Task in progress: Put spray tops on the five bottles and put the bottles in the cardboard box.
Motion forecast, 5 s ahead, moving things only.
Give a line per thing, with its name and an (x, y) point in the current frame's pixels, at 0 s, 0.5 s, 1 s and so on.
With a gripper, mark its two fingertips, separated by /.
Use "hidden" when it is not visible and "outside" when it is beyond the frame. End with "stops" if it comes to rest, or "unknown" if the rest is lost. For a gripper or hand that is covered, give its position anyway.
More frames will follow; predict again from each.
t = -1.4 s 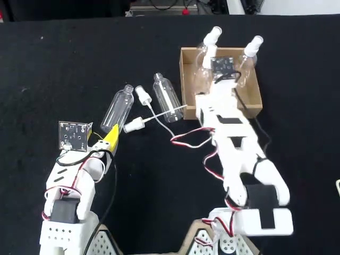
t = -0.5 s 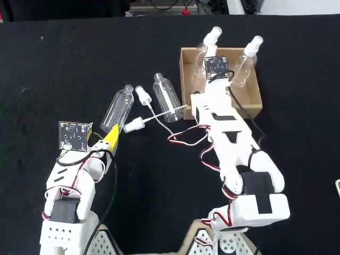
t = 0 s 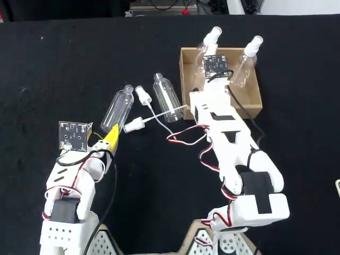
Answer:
clear plastic bottle: (167, 98) (167, 98) (167, 98) (167, 98) (167, 98) hidden hidden hidden (166, 106) (166, 118) (168, 121)
white spray top with straight tube: (149, 119) (149, 119) (149, 119) (149, 119) (149, 119) (149, 119) (149, 119) (149, 119) (149, 121) (150, 130) (149, 136)
left gripper: (92, 123)/(117, 124) (90, 123)/(115, 124) (88, 123)/(113, 123) (75, 123)/(99, 119) (55, 123)/(79, 113) stops
right gripper: (193, 80)/(216, 79) (194, 83)/(219, 80) (195, 85)/(221, 82) (191, 87)/(217, 82) (170, 88)/(193, 80) (150, 92)/(172, 82) (153, 99)/(176, 89) (154, 103)/(177, 93) (154, 107)/(176, 98) (154, 113)/(174, 106) (156, 117)/(174, 109)

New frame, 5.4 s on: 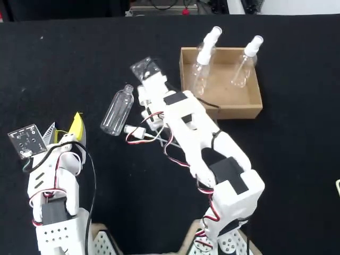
clear plastic bottle: (168, 122) (169, 124) (169, 126) (206, 130) (231, 151) (234, 157) (233, 157) (233, 157) (233, 157) (225, 159) (213, 162)
white spray top with straight tube: (149, 136) (149, 137) (149, 137) (149, 138) (149, 138) (149, 138) (149, 138) (147, 139) (136, 155) hidden hidden
left gripper: (54, 122)/(78, 112) (54, 122)/(78, 112) (54, 122)/(78, 112) (62, 124)/(86, 116) (102, 123)/(126, 126) (118, 127)/(140, 126) (126, 132)/(146, 123) (131, 135)/(144, 125) (125, 144)/(133, 139) (95, 154)/(104, 151) (54, 162)/(64, 157)
right gripper: (156, 117)/(173, 110) (157, 119)/(174, 112) (158, 121)/(175, 114) (195, 122)/(213, 118) (221, 142)/(240, 140) (224, 148)/(243, 146) (223, 148)/(242, 146) (222, 149)/(241, 147) (222, 149)/(241, 147) (215, 151)/(234, 148) (202, 155)/(221, 150)

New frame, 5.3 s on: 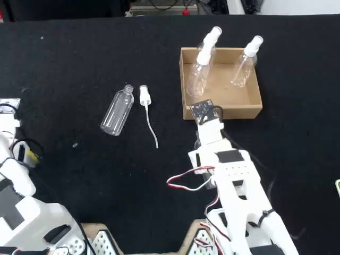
clear plastic bottle: (206, 164) (206, 164) (206, 164) (206, 164) (214, 155) (238, 153) (273, 137) hidden (290, 126) (306, 113) (316, 106)
white spray top with straight tube: hidden hidden hidden hidden hidden hidden (70, 161) (83, 169) (85, 173) stops
left gripper: (29, 167)/(39, 161) (35, 172)/(45, 165) (34, 173)/(43, 168) (33, 175)/(42, 170) (32, 170)/(41, 168) (50, 161)/(59, 160) (73, 146)/(84, 146) (80, 153)/(90, 152) (82, 157)/(92, 156) stops
right gripper: (194, 157)/(213, 152) (194, 157)/(213, 152) (194, 157)/(213, 152) (194, 157)/(213, 152) (202, 146)/(222, 143) (226, 142)/(249, 143) (259, 130)/(286, 134) (257, 143)/(282, 147) (280, 114)/(311, 123) (295, 100)/(327, 109) (292, 112)/(322, 121)

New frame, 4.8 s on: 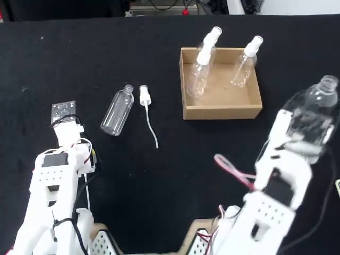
clear plastic bottle: (316, 106) hidden hidden (271, 186) hidden hidden hidden (293, 138) (288, 143) hidden hidden
right gripper: (304, 91)/(337, 101) (275, 144)/(299, 151) (265, 165)/(287, 172) (268, 165)/(294, 174) (277, 157)/(303, 168) (287, 147)/(313, 160) (289, 137)/(315, 152) (286, 127)/(312, 142) (281, 126)/(307, 142) (277, 134)/(311, 150) (278, 139)/(320, 156)

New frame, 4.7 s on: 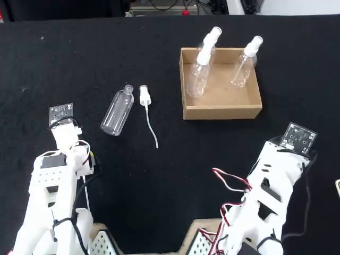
right gripper: (276, 137)/(315, 153) (279, 140)/(324, 159) (283, 144)/(332, 164) (281, 146)/(330, 167) (279, 148)/(324, 168) (277, 149)/(321, 168) (278, 147)/(323, 165) (278, 146)/(324, 164) (278, 146)/(322, 165) (278, 145)/(321, 164) (275, 143)/(300, 156)

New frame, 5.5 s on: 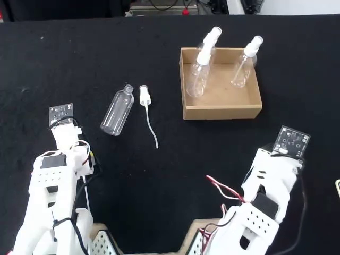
clear plastic bottle: hidden hidden hidden hidden hidden (207, 138) (176, 142) (170, 145) stops
white spray top with straight tube: (83, 173) (83, 173) (83, 173) (83, 173) (83, 172) (79, 155) (85, 123) (119, 108) (136, 105) (146, 105) (156, 105)
left gripper: (80, 158)/(90, 157) (80, 158)/(90, 157) (80, 158)/(90, 157) (80, 158)/(90, 157) (79, 156)/(90, 155) (74, 135)/(85, 133) (74, 101)/(92, 99) (108, 86)/(132, 88) (125, 84)/(150, 88) (136, 84)/(161, 89) (148, 84)/(171, 90)
right gripper: (275, 143)/(299, 156) (281, 151)/(304, 165) (284, 154)/(311, 171) (284, 151)/(321, 172) (286, 142)/(316, 158) (215, 134)/(241, 132) (162, 143)/(184, 130) (155, 146)/(177, 132) stops

